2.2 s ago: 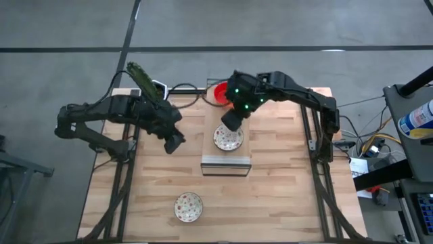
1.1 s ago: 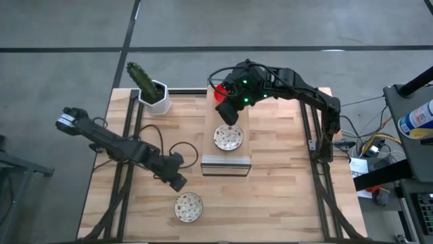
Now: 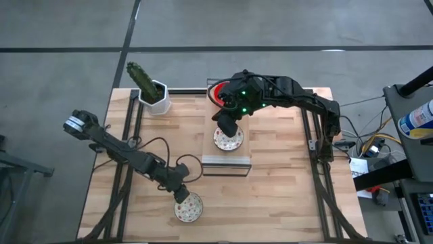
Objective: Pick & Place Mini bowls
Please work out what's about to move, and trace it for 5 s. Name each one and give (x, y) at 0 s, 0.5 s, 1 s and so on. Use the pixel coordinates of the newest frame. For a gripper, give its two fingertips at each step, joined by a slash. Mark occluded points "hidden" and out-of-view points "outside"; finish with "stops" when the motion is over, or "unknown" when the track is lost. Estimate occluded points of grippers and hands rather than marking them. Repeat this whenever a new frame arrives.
white floral mini bowl: (188, 207) (188, 207) (187, 205) (187, 184) (186, 164) (194, 139) (210, 126) (220, 126) (223, 129) (226, 132) (227, 134)
robot's left gripper: (186, 193)/(188, 196) (185, 194)/(187, 197) (184, 197)/(185, 198) (180, 192)/(180, 192) (181, 161)/(181, 161) (186, 136)/(186, 136) (202, 118)/(202, 118) (219, 123)/(219, 123) stops
robot's right gripper: (213, 119)/(213, 119) (212, 118)/(212, 118) (212, 118)/(212, 118) (212, 116)/(212, 116) (215, 108)/(215, 108) (230, 89)/(230, 89) (239, 96)/(239, 96) (249, 86)/(249, 86) (250, 89)/(250, 89) stops

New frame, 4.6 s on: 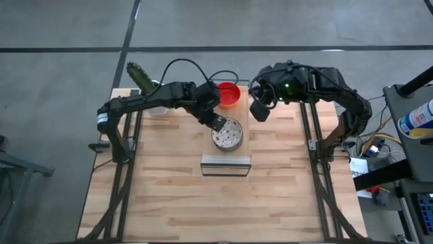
robot's left gripper: (218, 124)/(219, 125) (218, 125)/(219, 125) (219, 127)/(220, 127) (219, 124)/(222, 125) (219, 119)/(221, 121) (220, 124)/(222, 125) (218, 126)/(218, 126) (218, 122)/(218, 122) (212, 121)/(212, 121) (183, 130)/(183, 130) (176, 138)/(176, 138)
robot's right gripper: (249, 91)/(249, 91) (250, 91)/(250, 91) (249, 91)/(249, 91) (249, 91)/(249, 91) (249, 91)/(249, 91) (249, 91)/(249, 91) (249, 91)/(249, 91) (249, 94)/(249, 94) (230, 113)/(230, 112) (256, 108)/(256, 108) (261, 127)/(261, 127)

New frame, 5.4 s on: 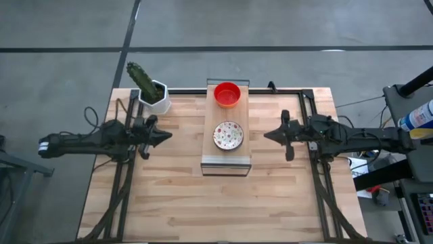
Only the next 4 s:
robot's right gripper: (263, 134)/(263, 134) (271, 138)/(271, 137) (271, 141)/(271, 141) (270, 144)/(270, 144) stops

